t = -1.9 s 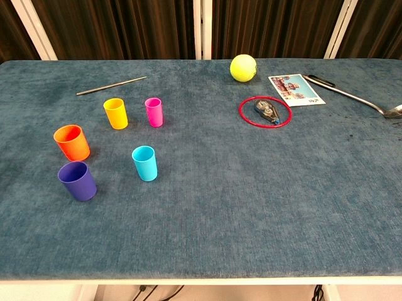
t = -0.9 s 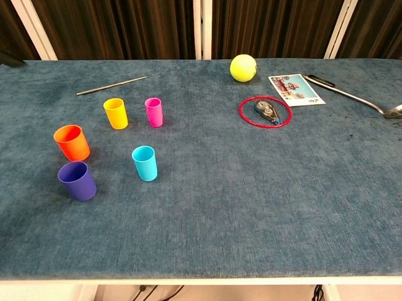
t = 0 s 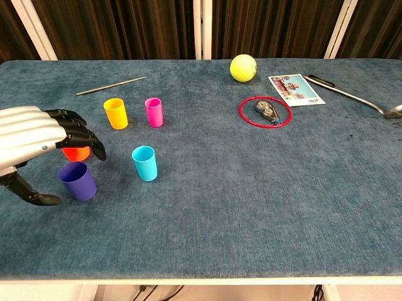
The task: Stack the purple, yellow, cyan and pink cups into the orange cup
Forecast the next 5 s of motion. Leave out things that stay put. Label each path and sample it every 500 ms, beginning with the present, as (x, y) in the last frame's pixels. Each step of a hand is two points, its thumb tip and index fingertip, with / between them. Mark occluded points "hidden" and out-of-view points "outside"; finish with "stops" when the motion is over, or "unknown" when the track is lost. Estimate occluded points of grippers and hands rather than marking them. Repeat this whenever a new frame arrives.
purple cup: (78, 181) (78, 181) (79, 180) (74, 171) (59, 125) (54, 117) (56, 121) (69, 138) (72, 142) stops
five-fingered robot hand: (60, 201)/(104, 159) (70, 194)/(96, 167) (73, 193)/(92, 171) (70, 184)/(85, 162) (57, 137)/(70, 114) (52, 129)/(64, 107) (51, 132)/(70, 109) (65, 107)/(86, 77) (99, 97)/(115, 70) (111, 115)/(128, 91) (114, 120)/(125, 103)

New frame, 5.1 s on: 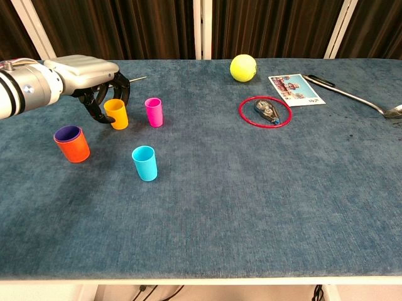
yellow cup: (116, 114) (106, 89) (71, 104) (55, 119) (70, 140) (70, 140) hidden hidden hidden hidden (70, 140)
cyan cup: (145, 163) (145, 163) (145, 163) (145, 163) (145, 163) (145, 163) (145, 163) (145, 163) (145, 160) (133, 143) (76, 105)
five-fingered robot hand: (114, 120)/(124, 105) (104, 96)/(113, 78) (70, 112)/(80, 94) (54, 129)/(65, 110) (60, 128)/(84, 100) (90, 156)/(120, 124) (122, 173)/(150, 144) (138, 177)/(160, 152) (144, 174)/(160, 153) (135, 156)/(144, 136) (80, 117)/(86, 97)

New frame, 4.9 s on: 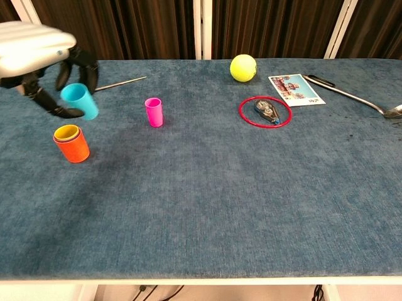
cyan cup: (80, 102) (60, 120) (69, 136) (70, 140) stops
pink cup: (154, 112) (154, 112) (154, 112) (154, 112) (154, 112) (154, 112) (155, 111) (155, 99) (101, 89) (43, 109) (58, 122)
five-fingered robot hand: (84, 114)/(90, 93) (63, 131)/(70, 113) (71, 133)/(98, 99) (117, 105)/(144, 61) (147, 117)/(170, 82) (150, 122)/(165, 100) (153, 117)/(162, 105) (155, 105)/(162, 93) (100, 96)/(109, 79) (43, 117)/(52, 102) (56, 127)/(68, 107)

